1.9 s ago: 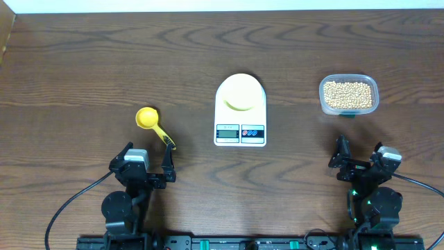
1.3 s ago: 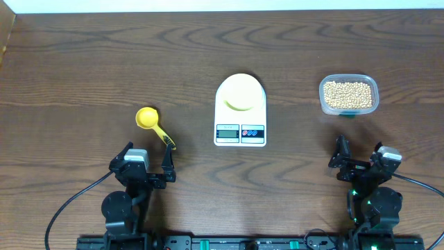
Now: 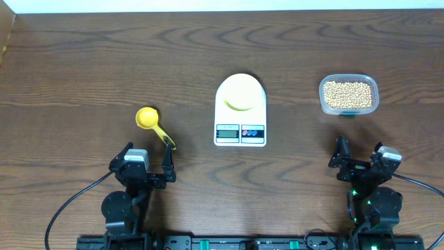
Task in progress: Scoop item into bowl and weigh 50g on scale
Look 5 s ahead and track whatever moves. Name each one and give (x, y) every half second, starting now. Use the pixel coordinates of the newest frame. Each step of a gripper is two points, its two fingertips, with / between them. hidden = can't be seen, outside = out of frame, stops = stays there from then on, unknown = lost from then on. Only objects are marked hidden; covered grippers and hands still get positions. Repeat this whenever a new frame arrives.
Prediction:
robot's left gripper: (133, 144)/(168, 146) (133, 144)/(168, 146) (133, 144)/(168, 146) (128, 138)/(165, 139) (87, 72)/(135, 70) (100, 102)/(141, 95) (107, 117)/(140, 107) (119, 123)/(148, 115) (119, 125)/(145, 118) (124, 119)/(139, 116) (131, 119)/(136, 118)
robot's right gripper: (341, 137)/(376, 144) (341, 137)/(377, 144) (341, 137)/(377, 144) (347, 132)/(386, 138) (370, 79)/(420, 84) (323, 68)/(359, 68) (309, 64)/(338, 69) (299, 73)/(328, 77) stops

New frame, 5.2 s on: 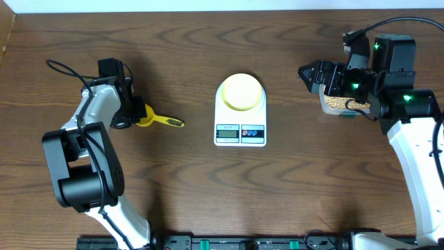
yellow measuring scoop: (154, 118) (158, 111) (162, 84) (226, 66) (237, 67) (237, 67) (244, 69) (243, 68) (251, 66) (285, 56) (312, 61)
robot's left gripper: (133, 119)/(135, 118) (139, 119)/(140, 119) (143, 85)/(144, 85) (209, 65)/(210, 64) (218, 67)/(219, 67) (220, 66)/(221, 66) (226, 66)/(227, 66) (225, 66)/(229, 65) (225, 66)/(235, 64) (218, 97)/(232, 100) (231, 122)/(244, 129)
robot's right gripper: (300, 70)/(329, 74) (300, 73)/(330, 77) (294, 72)/(317, 73) (271, 74)/(290, 71) (261, 75)/(273, 71) (261, 74)/(269, 71) (262, 74)/(265, 73) (263, 74)/(263, 74) (266, 72)/(266, 72) (302, 52)/(302, 52) (323, 65)/(323, 65)

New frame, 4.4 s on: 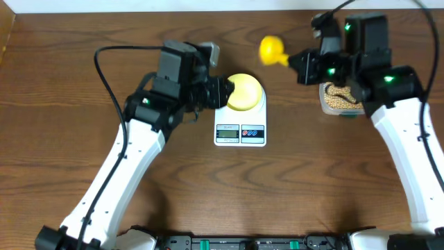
yellow measuring scoop: (280, 56) (307, 60) (334, 65) (339, 66) (339, 66) (339, 66) (339, 65) (339, 64) stops
robot's left gripper: (219, 89)/(232, 90) (228, 119)/(241, 126) (237, 133)/(249, 140) (243, 136)/(254, 143) (247, 134)/(258, 140) stops
robot's right gripper: (294, 56)/(294, 56) (321, 64)/(321, 64) (337, 70)/(337, 70) (340, 70)/(340, 70) (340, 70)/(340, 70) (340, 70)/(340, 70) (340, 70)/(340, 70) stops

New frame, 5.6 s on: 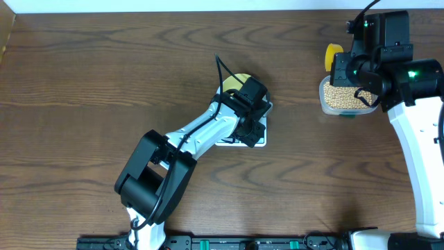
yellow measuring scoop: (339, 61) (339, 60) (342, 59) (356, 69) hidden hidden (361, 98) (365, 94) (363, 99) (358, 99) (353, 99)
robot's left gripper: (246, 133)/(257, 140) (246, 133)/(257, 140) (246, 115)/(258, 123) (198, 105)/(222, 109) (135, 90)/(161, 83) (125, 86)/(150, 77) (125, 90)/(151, 82) (126, 91)/(152, 83) (127, 91)/(152, 83) stops
robot's right gripper: (340, 66)/(340, 66) (340, 65)/(340, 65) (343, 63)/(343, 63) (357, 73)/(357, 73) (364, 78)/(364, 78) (368, 84)/(368, 84) (361, 93)/(361, 93) (363, 91)/(363, 91) (361, 97)/(361, 97) (353, 98)/(353, 98) (347, 102)/(347, 102)

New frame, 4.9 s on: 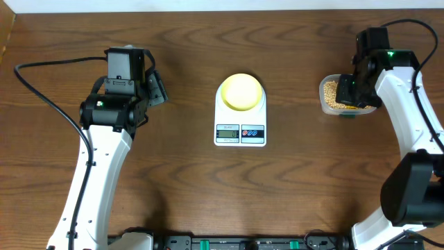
robot's right gripper: (348, 102)/(348, 102) (345, 104)/(345, 104) (348, 103)/(348, 103) (347, 104)/(347, 104) (349, 104)/(349, 104) (355, 104)/(355, 104) (349, 108)/(349, 108) (352, 111)/(352, 111) (355, 112)/(355, 112) (354, 110)/(354, 110) (363, 109)/(363, 109)

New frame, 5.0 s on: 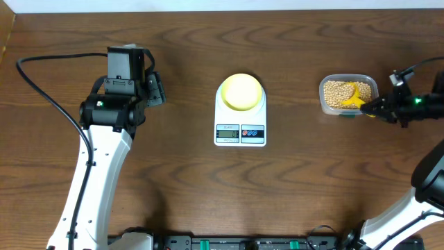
yellow measuring scoop: (354, 98) (354, 94) (354, 91) (354, 83) (327, 75) (292, 75) (258, 75) (251, 76) (252, 77) (254, 82) (251, 89)
robot's left gripper: (126, 90)/(153, 84) (126, 90)/(153, 84) (125, 90)/(153, 84) (125, 90)/(153, 84) (125, 90)/(153, 84) (125, 90)/(153, 84) (142, 99)/(169, 96) (191, 132)/(214, 142) (199, 121)/(221, 135) (200, 117)/(222, 131) (200, 117)/(222, 131)
robot's right gripper: (363, 109)/(363, 109) (365, 104)/(365, 104) (365, 104)/(365, 104) (365, 98)/(365, 98) (335, 90)/(335, 90) (291, 93)/(291, 93) (269, 89)/(269, 89) (269, 87)/(269, 87) (269, 89)/(269, 89) (270, 93)/(270, 93) (265, 99)/(265, 99)

